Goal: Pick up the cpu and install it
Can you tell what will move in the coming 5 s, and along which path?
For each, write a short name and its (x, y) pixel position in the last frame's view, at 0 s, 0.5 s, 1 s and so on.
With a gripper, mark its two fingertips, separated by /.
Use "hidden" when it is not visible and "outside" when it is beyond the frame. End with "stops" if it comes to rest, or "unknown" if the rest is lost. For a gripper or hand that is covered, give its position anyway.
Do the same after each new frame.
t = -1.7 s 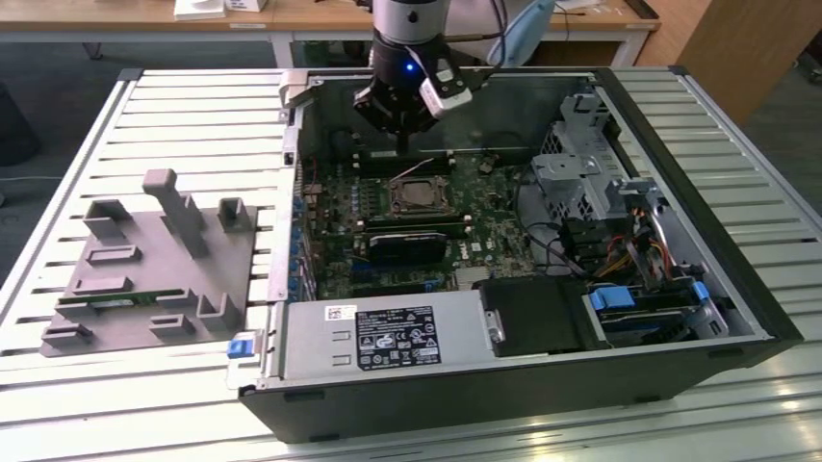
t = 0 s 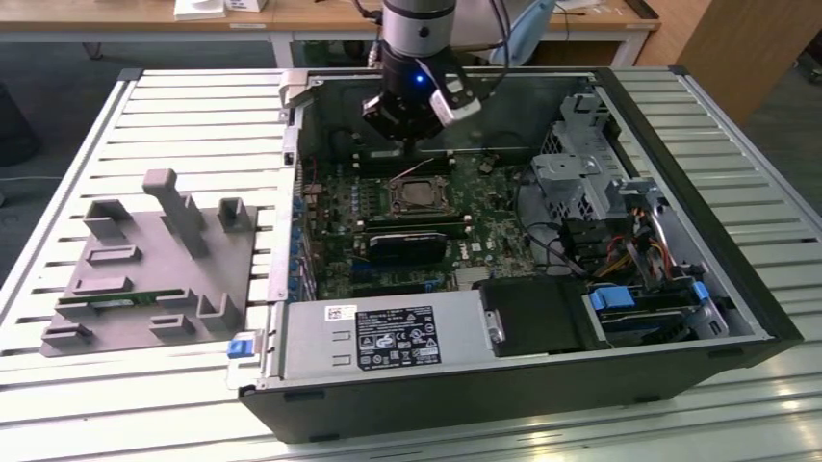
gripper: (407, 173)/(407, 173) (409, 175)/(409, 175) (411, 177)/(410, 177) (412, 178)/(412, 178) (414, 179)/(414, 179) (415, 179)/(415, 179) (416, 179)/(416, 179) (420, 180)/(420, 180) (423, 181)/(423, 181) stops

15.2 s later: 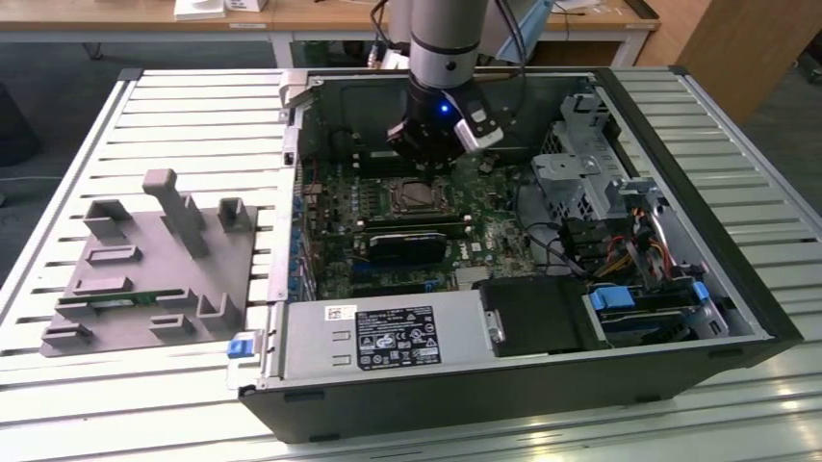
gripper: (428, 195)/(428, 195) (428, 194)/(428, 194) (429, 185)/(429, 185) (430, 176)/(429, 176) (430, 178)/(430, 179) (432, 186)/(432, 186) (434, 193)/(433, 193) (433, 196)/(433, 196) (434, 202)/(434, 202) (436, 208)/(435, 208) (433, 211)/(433, 211)

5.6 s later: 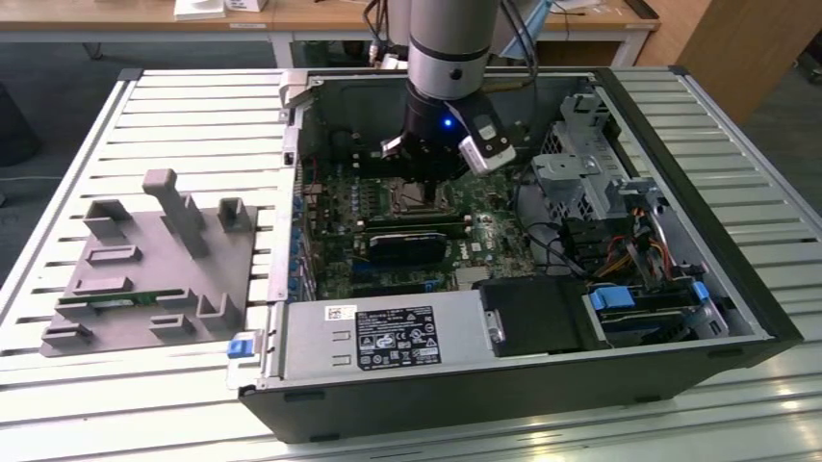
gripper: (429, 217)/(429, 217) (421, 220)/(421, 220) (418, 224)/(418, 224) (418, 228)/(417, 228) (416, 230)/(416, 230) (408, 232)/(408, 232) (405, 236)/(404, 236) stops

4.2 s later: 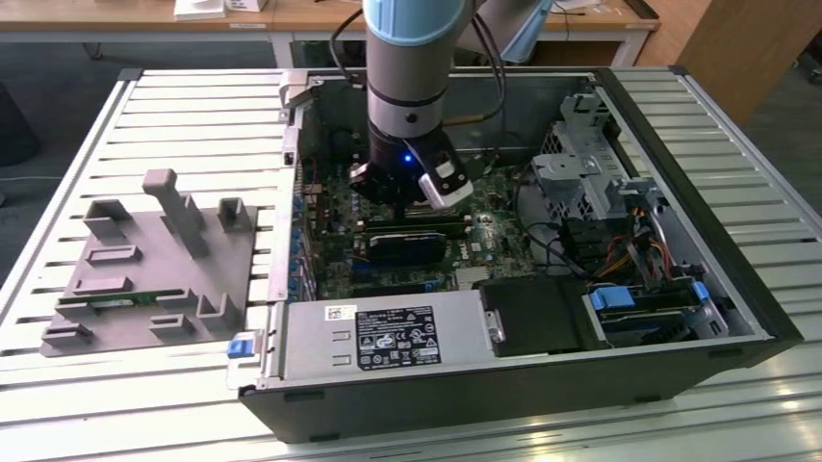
gripper: (401, 235)/(400, 235) (401, 235)/(400, 235) (401, 236)/(400, 236) (399, 236)/(399, 236) (397, 234)/(397, 234) (396, 232)/(395, 232) (395, 230)/(394, 230) (393, 229)/(392, 229) (392, 229)/(391, 230) (392, 226)/(391, 226) (392, 221)/(391, 221)

